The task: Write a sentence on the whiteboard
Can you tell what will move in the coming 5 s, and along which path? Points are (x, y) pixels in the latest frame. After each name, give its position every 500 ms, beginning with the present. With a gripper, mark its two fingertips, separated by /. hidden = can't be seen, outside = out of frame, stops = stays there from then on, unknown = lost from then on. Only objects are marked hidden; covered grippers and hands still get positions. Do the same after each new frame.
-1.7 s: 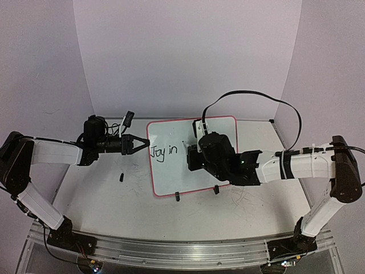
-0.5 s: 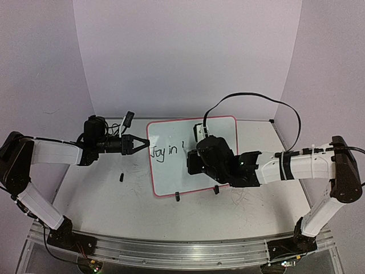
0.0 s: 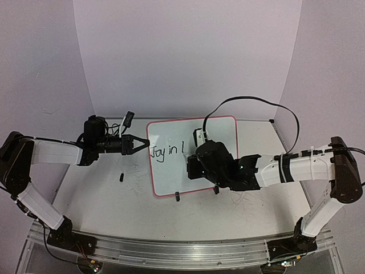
white marker pen: (189, 162) (189, 159) (190, 156) (188, 155) (195, 156) (196, 156) (194, 156) (194, 156) (194, 157) (195, 158) (196, 159)
robot's right gripper: (190, 159)/(191, 159) (191, 154)/(193, 154) (189, 151)/(190, 151) (188, 152)/(189, 152) (193, 153)/(195, 153) (195, 154)/(196, 154) (193, 153)/(195, 152) (194, 154)/(196, 154) (194, 155)/(196, 155) (195, 157)/(196, 157) (197, 157)/(199, 157)

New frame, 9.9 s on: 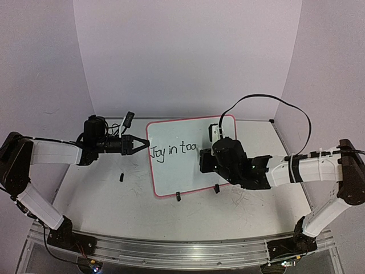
white marker pen: (201, 155) (201, 160) (200, 164) (203, 160) (205, 155) (205, 156) (206, 155) (205, 153) (203, 152) (206, 157) (211, 157)
robot's right gripper: (202, 152)/(203, 152) (202, 155)/(203, 155) (200, 163)/(202, 163) (199, 159)/(200, 159) (205, 152)/(206, 152) (204, 154)/(206, 154) (206, 153)/(208, 153) (205, 150)/(207, 150) (203, 151)/(205, 151) (206, 156)/(207, 156) (217, 152)/(218, 152)

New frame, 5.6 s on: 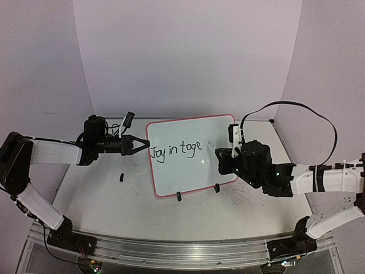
white marker pen: (218, 152) (216, 154) (214, 154) (213, 153) (213, 153) (213, 154) (213, 153) (212, 150) (211, 148) (211, 148) (211, 152)
robot's right gripper: (217, 151)/(218, 151) (214, 153)/(215, 152) (212, 153)/(214, 153) (212, 151)/(213, 151) (212, 152)/(214, 152) (212, 152)/(214, 152) (213, 151)/(214, 151) (212, 150)/(213, 149) (210, 146)/(212, 145) (210, 146)/(212, 146) (210, 152)/(212, 152)

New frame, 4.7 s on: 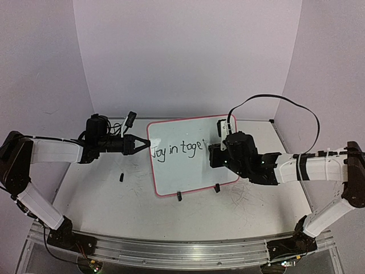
white marker pen: (211, 148) (211, 154) (215, 154) (212, 152) (215, 149) (219, 146) (216, 145) (215, 146) (215, 149) (215, 153) (214, 156)
robot's right gripper: (210, 147)/(212, 147) (210, 154)/(212, 154) (215, 154)/(216, 154) (210, 150)/(211, 150) (211, 150)/(212, 149) (219, 143)/(221, 143) (215, 143)/(216, 143) (215, 145)/(216, 145) (214, 150)/(216, 150) (213, 157)/(215, 157) (214, 155)/(216, 155)

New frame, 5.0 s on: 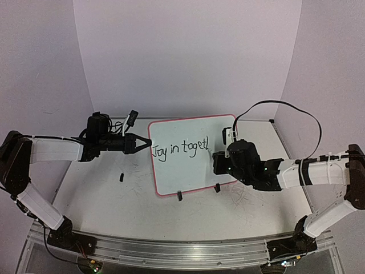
white marker pen: (214, 156) (215, 155) (216, 155) (217, 154) (225, 145) (230, 141) (226, 146) (225, 147) (225, 149) (223, 150) (221, 150)
robot's right gripper: (214, 155)/(216, 155) (215, 150)/(217, 150) (216, 149)/(217, 149) (216, 152)/(217, 152) (217, 155)/(218, 155) (230, 139)/(231, 139) (224, 145)/(225, 145) (223, 147)/(224, 146) (221, 149)/(222, 149) stops

